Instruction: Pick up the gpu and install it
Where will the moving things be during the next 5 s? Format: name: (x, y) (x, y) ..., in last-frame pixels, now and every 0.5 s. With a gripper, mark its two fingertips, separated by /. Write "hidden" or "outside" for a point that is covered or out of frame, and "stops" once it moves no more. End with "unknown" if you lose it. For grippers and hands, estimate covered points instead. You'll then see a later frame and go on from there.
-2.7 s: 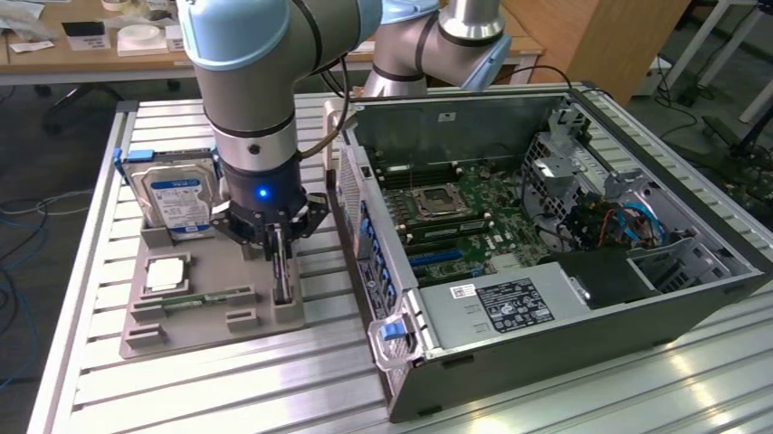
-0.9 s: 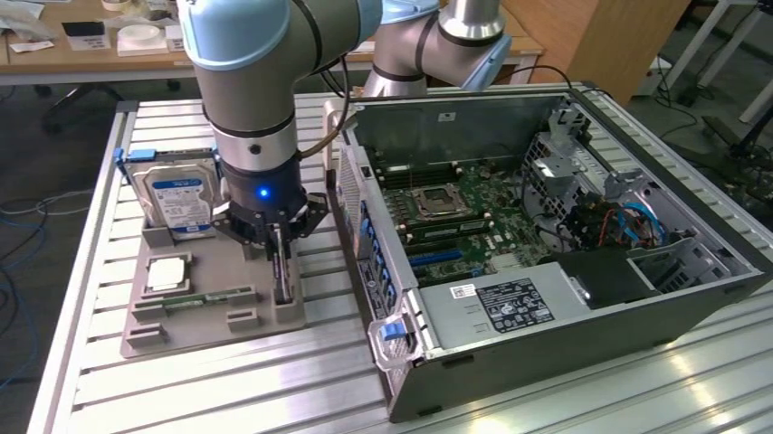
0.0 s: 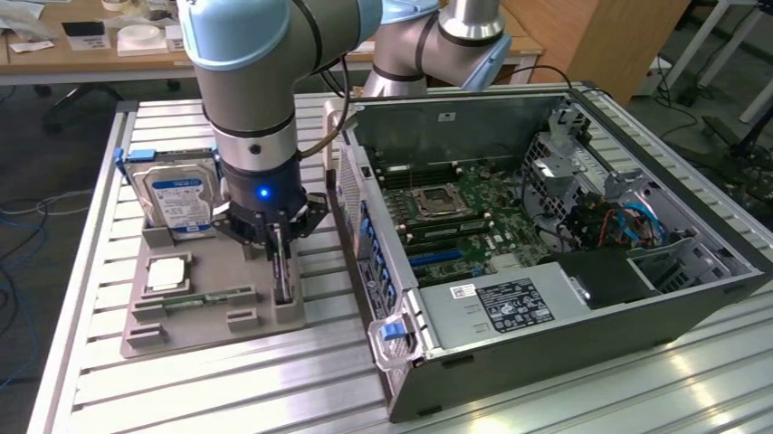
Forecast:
graphics card: (281, 260) (281, 259) (279, 250) (277, 240) (277, 235) (276, 231) (275, 227) (274, 224) (274, 224) (274, 222) (273, 218)
gripper: (286, 252)/(273, 254) (286, 252)/(273, 253) (285, 246)/(272, 247) (283, 232)/(270, 234) (283, 228)/(269, 229) (282, 223)/(268, 224) (282, 218)/(267, 220) stops

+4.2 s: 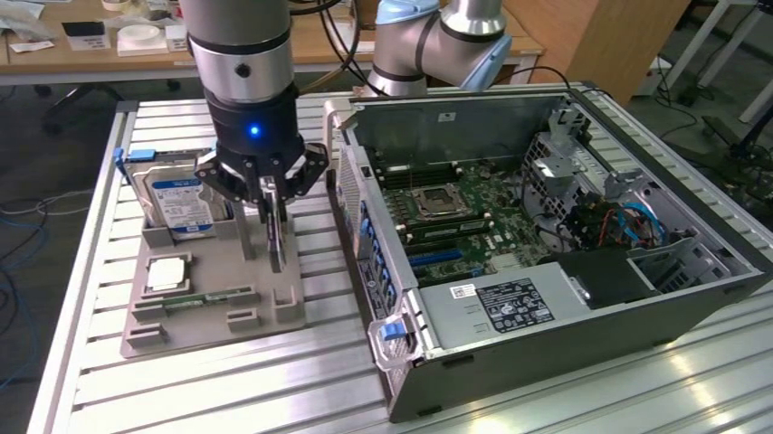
graphics card: (274, 224) (274, 220) (273, 216) (273, 212) (272, 208) (271, 203) (270, 196) (270, 190) (269, 185) (267, 179) (267, 178)
gripper: (281, 216)/(267, 217) (281, 214)/(266, 216) (281, 211)/(266, 212) (280, 207)/(265, 208) (280, 202)/(265, 203) (279, 196)/(264, 198) (278, 190)/(263, 192) (278, 184)/(262, 186) (277, 179)/(261, 180) (277, 173)/(260, 175) (276, 171)/(260, 172)

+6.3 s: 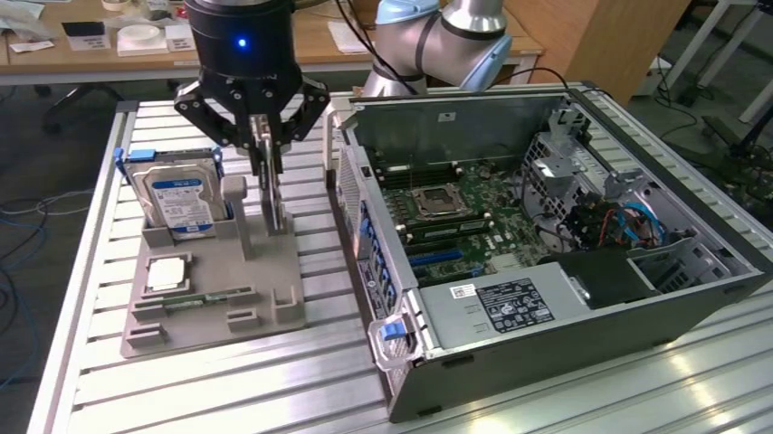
graphics card: (267, 174) (266, 168) (265, 162) (265, 156) (263, 153) (263, 152) (263, 150) (263, 148) (263, 147) (269, 147) (276, 146)
gripper: (276, 169)/(260, 170) (276, 164)/(259, 165) (275, 158)/(258, 159) (274, 152)/(257, 153) (274, 148)/(256, 149) (274, 148)/(256, 149) (273, 147)/(256, 148) (273, 143)/(256, 145) (273, 143)/(255, 144) (274, 143)/(257, 144) (280, 142)/(262, 143)

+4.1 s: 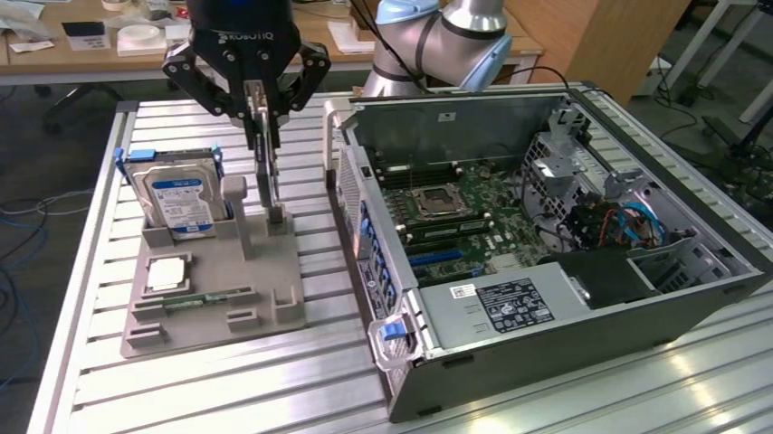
graphics card: (263, 147) (270, 146) (277, 146) (284, 145) (292, 144) (303, 144) (314, 143) (325, 142) (336, 141) (346, 140) (357, 139)
gripper: (273, 143)/(255, 144) (275, 143)/(258, 144) (281, 142)/(264, 143) (289, 142)/(272, 142) (298, 141)/(281, 142) (309, 140)/(292, 141) (319, 139)/(302, 140) (328, 138)/(311, 139) (337, 137)/(321, 138) (347, 136)/(331, 137) (358, 135)/(342, 136)

